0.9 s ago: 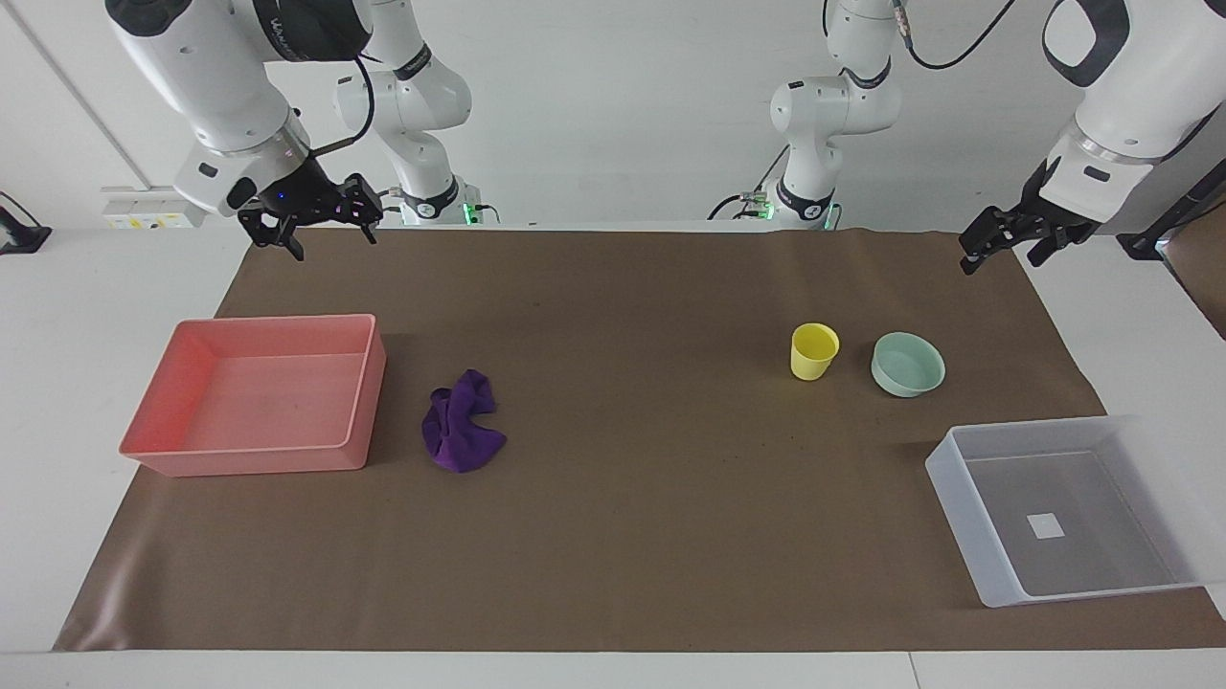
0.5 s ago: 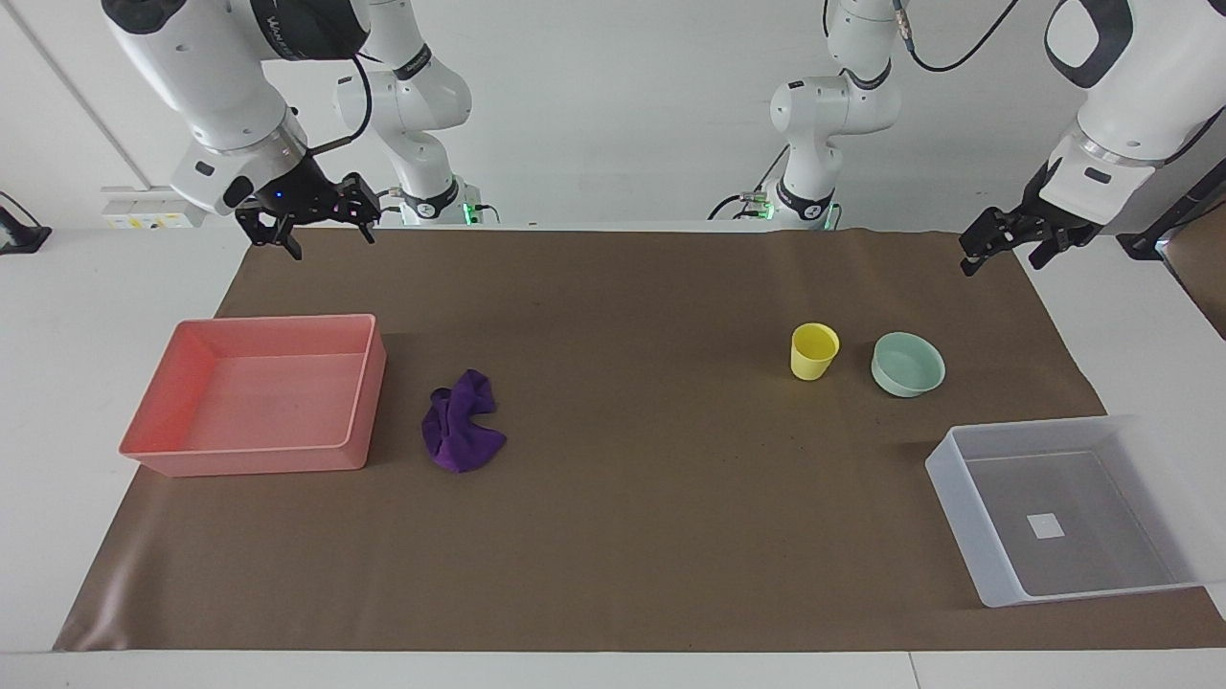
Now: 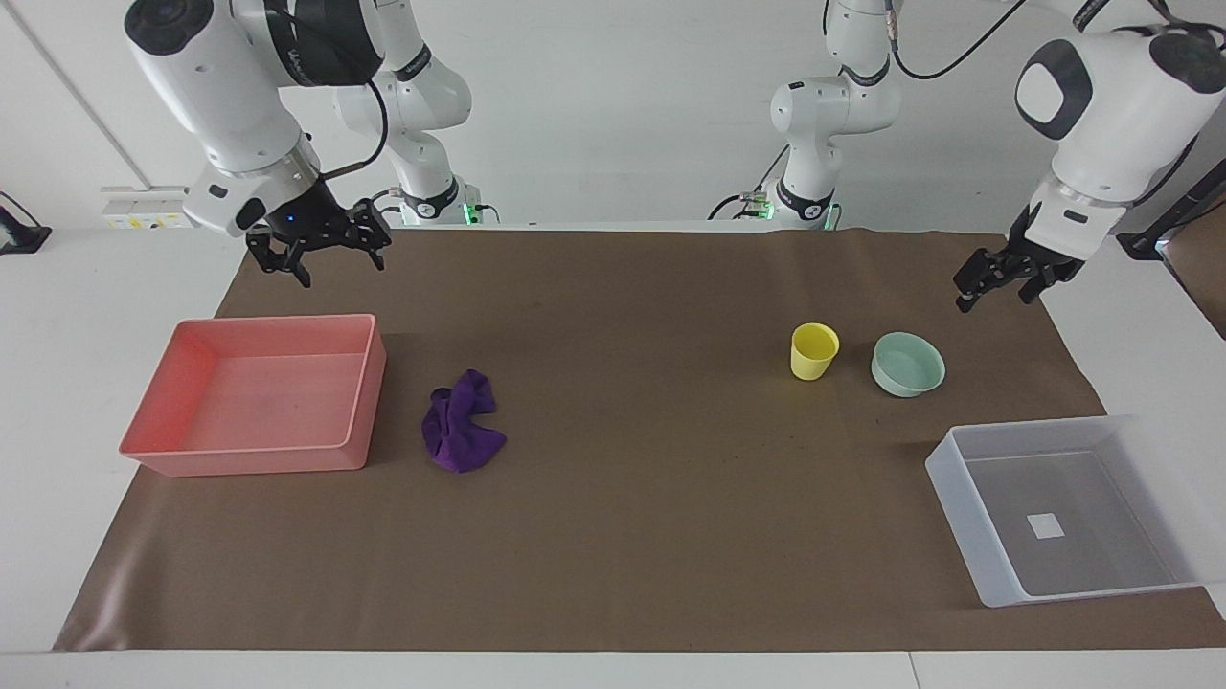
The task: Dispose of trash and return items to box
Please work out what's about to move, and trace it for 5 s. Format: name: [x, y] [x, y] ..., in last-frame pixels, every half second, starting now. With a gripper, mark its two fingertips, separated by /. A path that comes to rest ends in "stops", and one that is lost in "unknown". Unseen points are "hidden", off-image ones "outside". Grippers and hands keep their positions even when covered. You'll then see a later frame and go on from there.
purple cloth: [460, 423] [460, 423] [460, 423] [460, 425] [452, 411] [383, 370] [304, 355] [298, 365] [301, 376] [309, 389] [312, 392]
mint green bowl: [908, 364] [908, 364] [903, 365] [972, 332] [1056, 440] [1064, 504] [1058, 513] stops
robot's left gripper: [967, 307]/[1025, 299] [921, 372]/[965, 362] [922, 377]/[935, 374] [998, 326]/[999, 326] [1093, 431]/[1094, 430] [1080, 500]/[1081, 499] [1077, 504]/[1106, 487] [1023, 358]/[1070, 342] [844, 338]/[894, 329] [822, 338]/[864, 332] [841, 355]/[844, 354]
robot's right gripper: [311, 283]/[379, 268] [407, 374]/[465, 362] [419, 406]/[473, 395] [437, 424]/[467, 418] [445, 409]/[451, 408] [384, 356]/[391, 355] [283, 341]/[290, 341] [288, 353]/[295, 353] [291, 368]/[301, 368] [275, 366]/[315, 365] [300, 368]/[348, 362]

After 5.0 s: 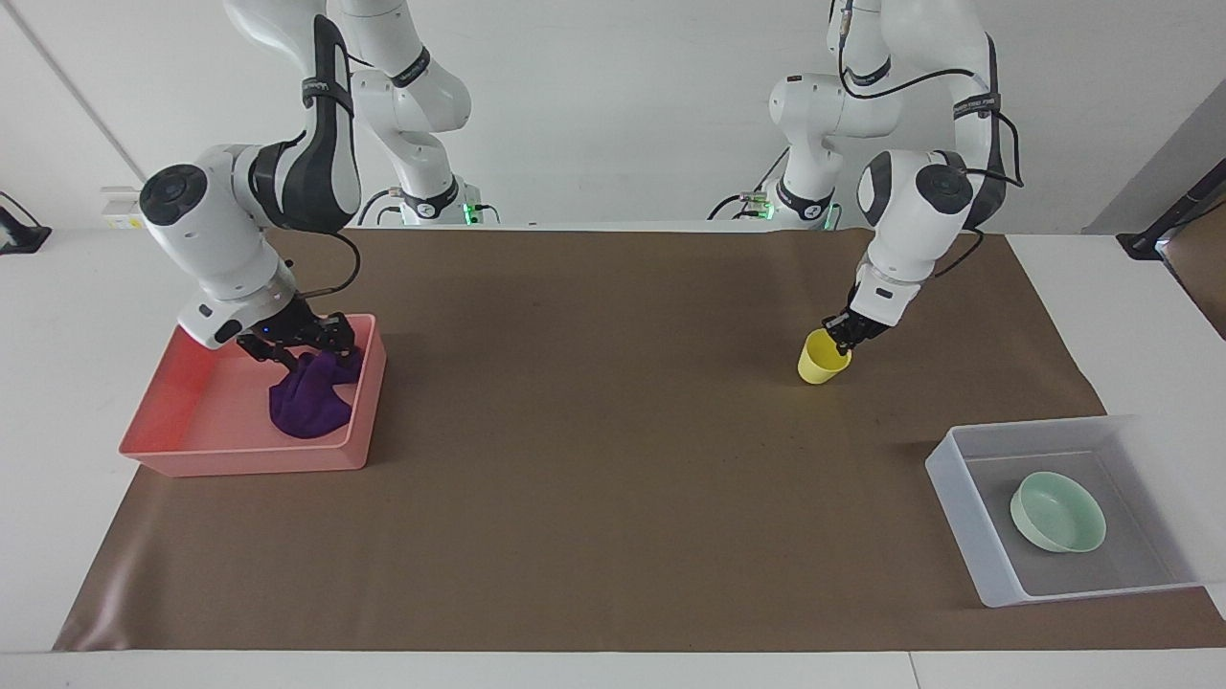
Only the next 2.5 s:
yellow cup: [824, 356] [915, 350] [1095, 453] [1082, 507] stops
robot's left gripper: [838, 354]/[844, 353] [959, 344]/[960, 343] [1120, 444]/[1121, 443] [1099, 503]/[1105, 497] [1085, 486]/[1122, 461] [996, 383]/[1042, 366]
robot's right gripper: [296, 368]/[344, 362] [341, 356]/[392, 345] [299, 299]/[363, 289] [285, 247]/[354, 237] [290, 238]/[358, 227] [293, 237]/[361, 225]

